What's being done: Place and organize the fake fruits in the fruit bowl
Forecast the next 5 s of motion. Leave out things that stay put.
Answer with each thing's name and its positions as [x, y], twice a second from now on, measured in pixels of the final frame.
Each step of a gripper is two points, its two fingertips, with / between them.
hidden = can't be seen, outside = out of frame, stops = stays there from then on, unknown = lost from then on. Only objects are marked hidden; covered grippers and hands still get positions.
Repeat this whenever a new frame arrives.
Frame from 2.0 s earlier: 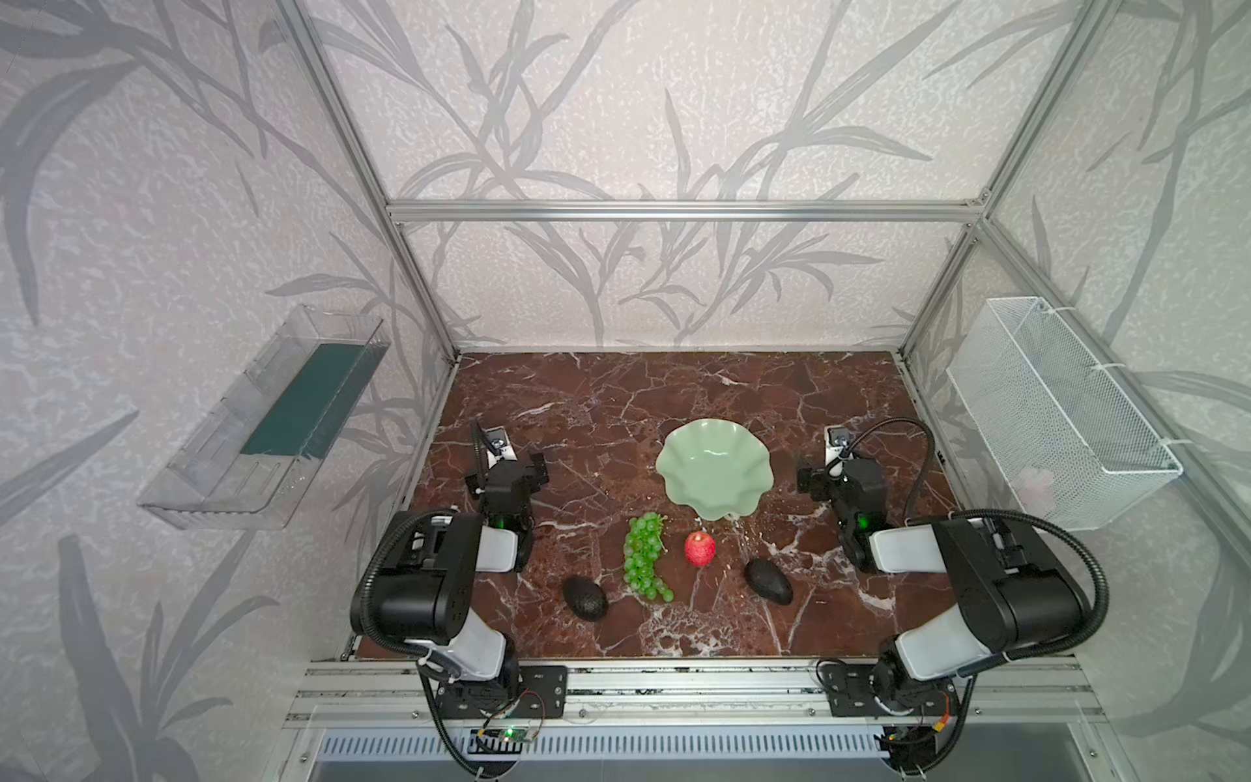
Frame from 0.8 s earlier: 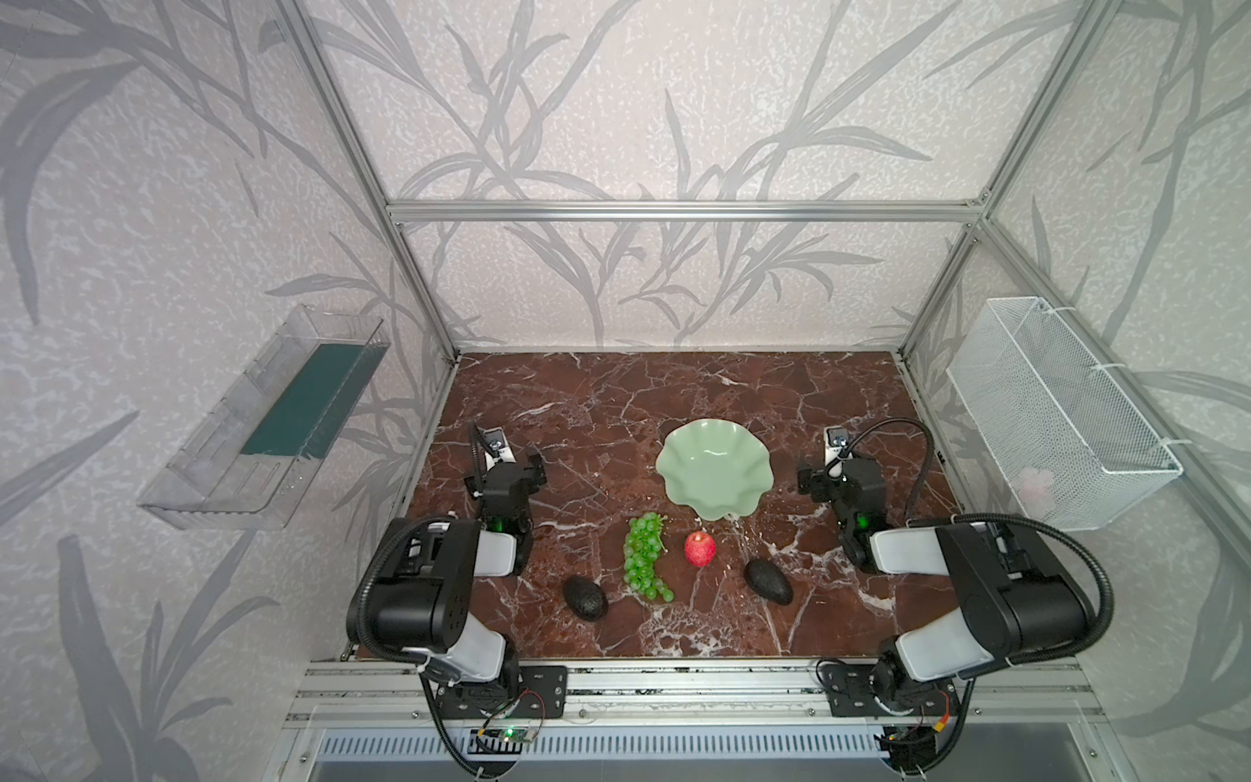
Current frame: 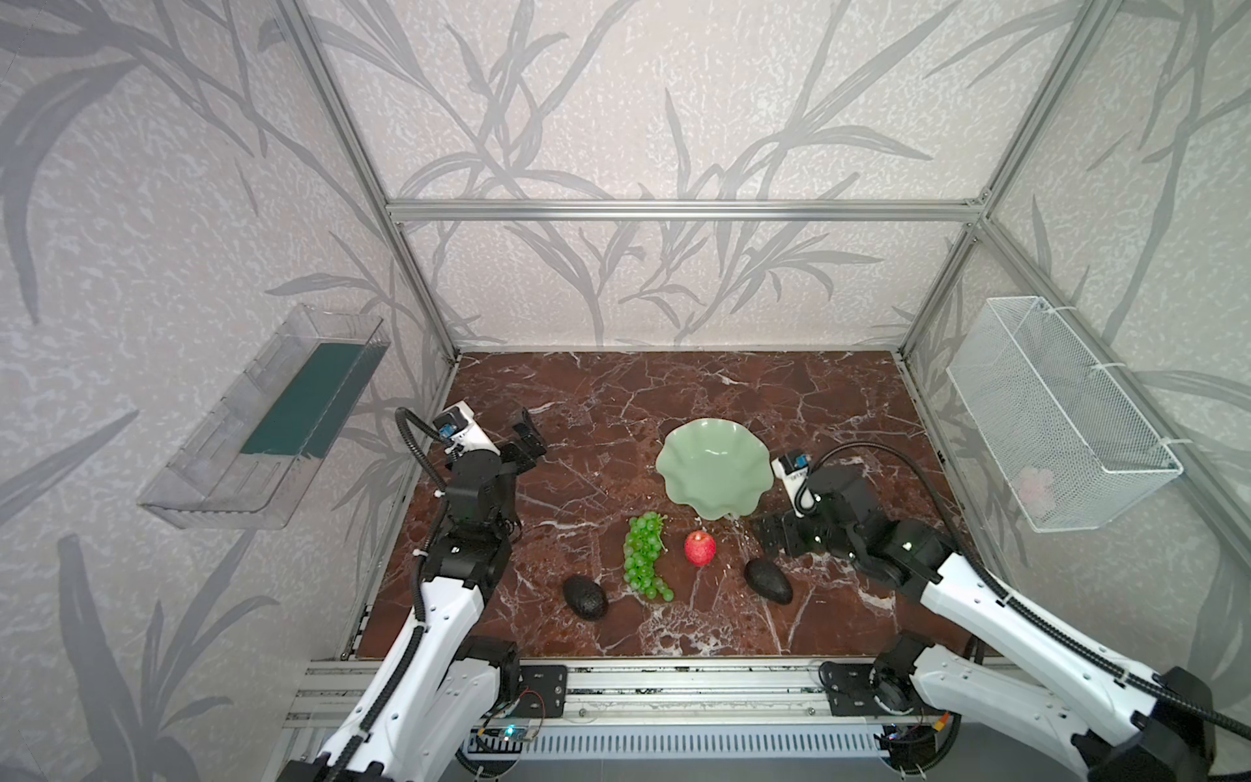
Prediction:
dark avocado: [768, 579] [768, 579] [770, 579] [758, 495] [707, 458] stops
dark avocado: [584, 596] [584, 596] [584, 596] [584, 596] [584, 596] [584, 596] [584, 596] [584, 596] [584, 597] [584, 598] [630, 525]
robot's left gripper: [477, 433]/[524, 410] [482, 443]/[528, 419] [477, 444]/[523, 419] [475, 451]/[520, 424] [470, 470]/[515, 441] [470, 483]/[513, 452] [507, 534]/[547, 504] [541, 595]/[582, 564] [561, 609]/[603, 580] [572, 602]/[598, 584] [608, 510]/[637, 500]
robot's right gripper: [749, 523]/[794, 505] [750, 588]/[797, 570] [758, 577]/[786, 567] [738, 488]/[766, 480] [695, 461]/[719, 451] [692, 471]/[723, 459] [694, 439]/[739, 425] [706, 450]/[750, 435] [708, 453]/[753, 437] [711, 457]/[756, 441] [746, 453]/[793, 448]

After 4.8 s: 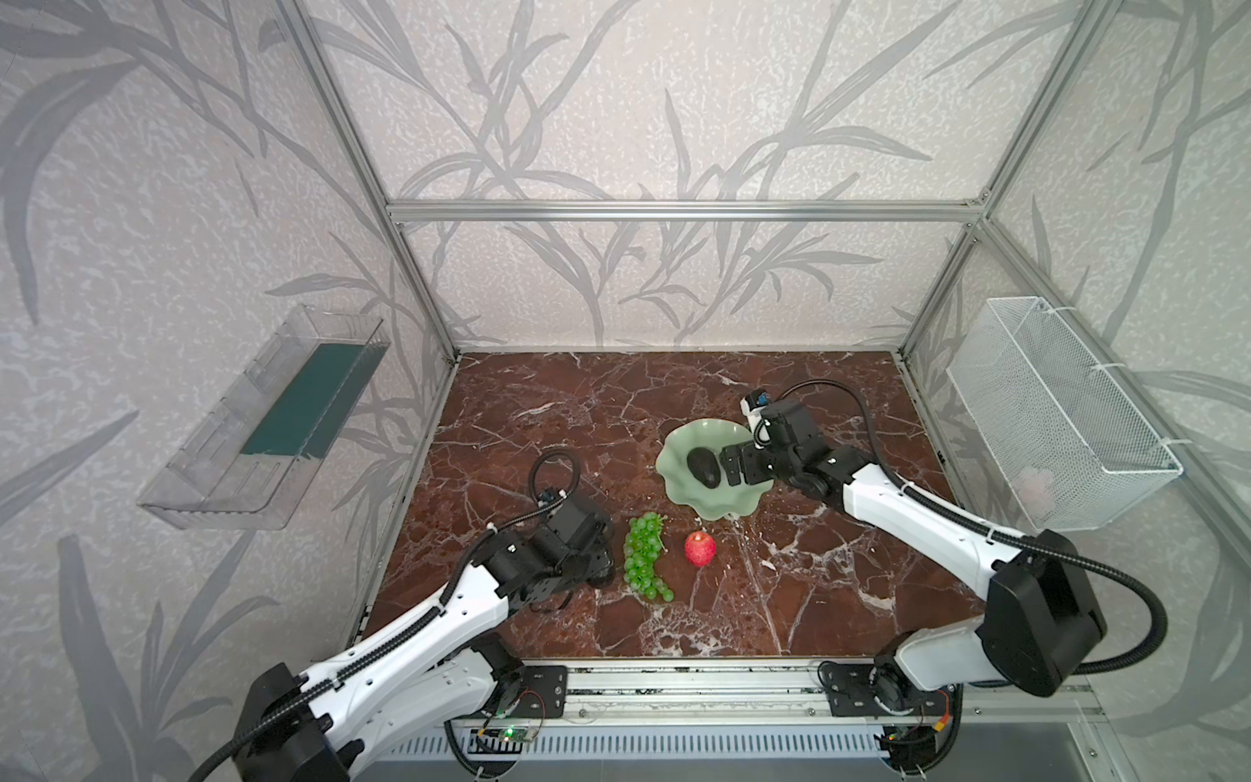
dark avocado: [594, 567] [684, 461] [718, 467] [729, 470] [729, 471] [729, 471] [729, 471] [729, 471] hidden hidden hidden
red apple: [700, 549] [700, 549] [700, 549] [700, 549] [700, 549] [700, 549] hidden hidden [723, 497] hidden hidden
robot's left gripper: [582, 562]/[609, 547] [674, 449]/[702, 447] [723, 446]/[750, 450] [717, 462]/[749, 468] [716, 445]/[750, 450] [589, 418]/[633, 409] [514, 468]/[560, 448] [506, 471]/[552, 449] [502, 474]/[548, 451] [497, 483]/[542, 459] [498, 490]/[543, 465]
robot's right gripper: [720, 457]/[766, 445] [780, 454]/[829, 457] [786, 471]/[834, 476] [785, 474]/[832, 479] [782, 478]/[829, 481] [719, 536]/[762, 519] [680, 545]/[722, 526] [683, 549]/[709, 537] [704, 504]/[729, 493] [701, 481]/[725, 472] [693, 488]/[720, 478]

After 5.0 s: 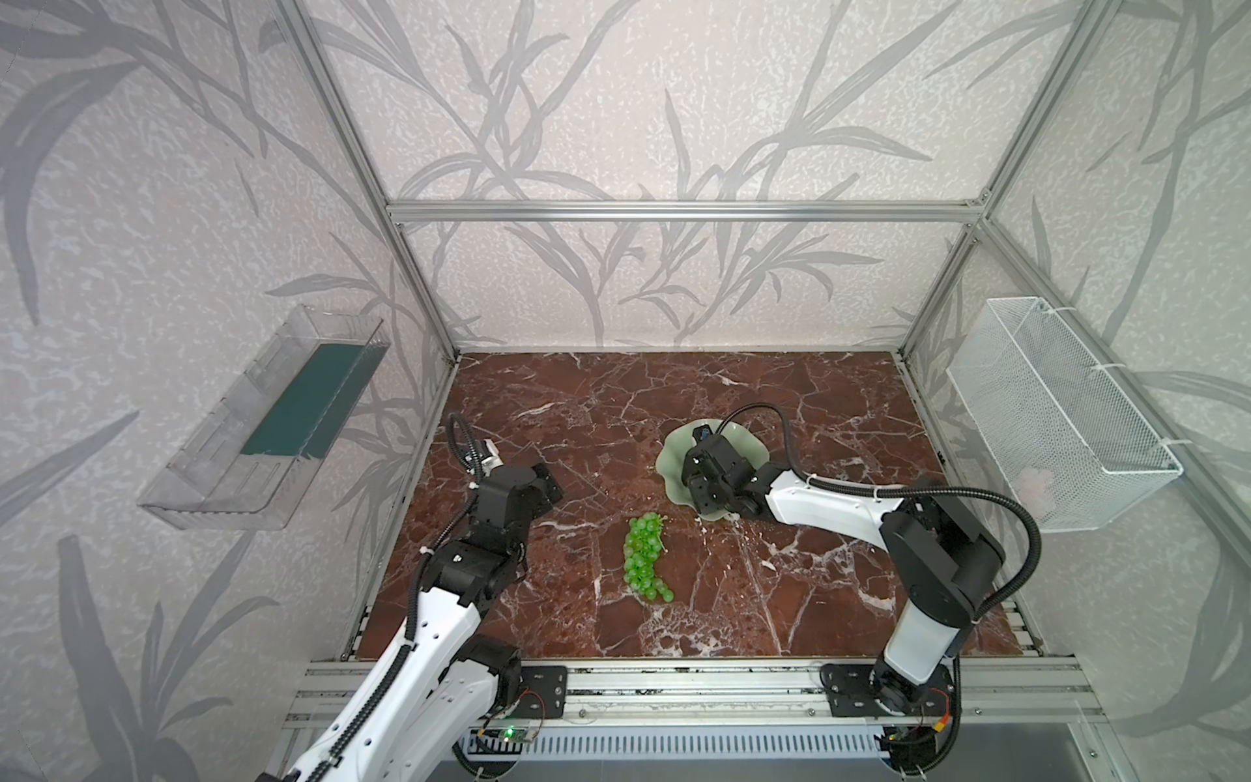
robot's left gripper: [498, 490]/[543, 465] [518, 493]/[560, 472] [592, 519]/[632, 512] [612, 536]/[654, 536] [628, 541]/[668, 542] [632, 536]/[656, 537] [623, 510]/[651, 512] [618, 535]/[658, 538] [631, 528]/[657, 529] [629, 516]/[647, 516] [615, 522]/[662, 525]
robot's right gripper: [693, 488]/[720, 478] [689, 465]/[730, 452] [722, 457]/[771, 447] [725, 456]/[773, 447] [731, 457]/[778, 449] stops

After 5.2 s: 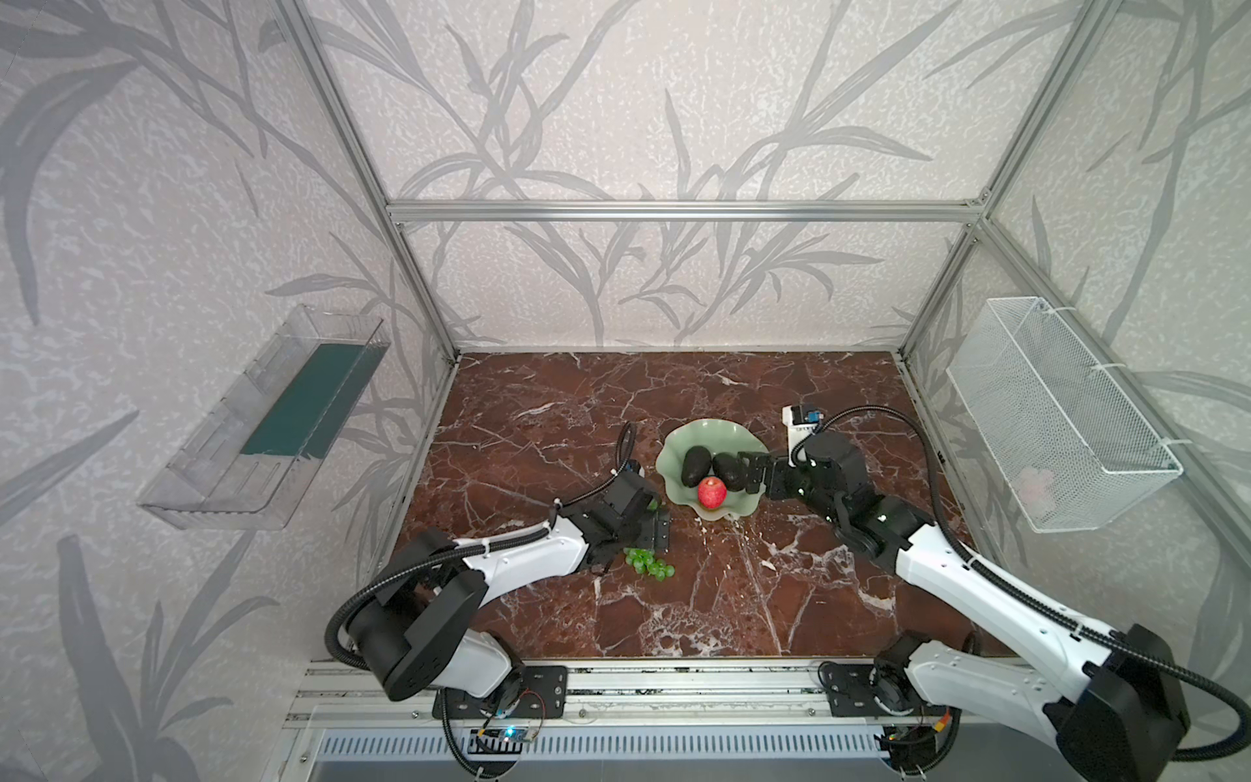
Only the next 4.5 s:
green grape bunch: [645, 540] [645, 538] [631, 522] [660, 489] [698, 457] stops
robot's left gripper: [621, 521]/[667, 524] [632, 520]/[656, 521] [619, 507]/[636, 507] [652, 449]/[671, 454] [697, 438]/[714, 444] [694, 436]/[734, 449] [665, 413]/[710, 426] [524, 446]/[579, 443] [466, 490]/[519, 473] [482, 471]/[531, 460]
robot's right gripper: [739, 455]/[786, 451] [742, 454]/[790, 451] [742, 454]/[789, 451] [752, 450]/[799, 449] [773, 454]/[820, 455] [776, 458]/[824, 461] [776, 460]/[824, 460] [802, 452]/[855, 456] [823, 464]/[875, 468] [805, 466]/[855, 463]

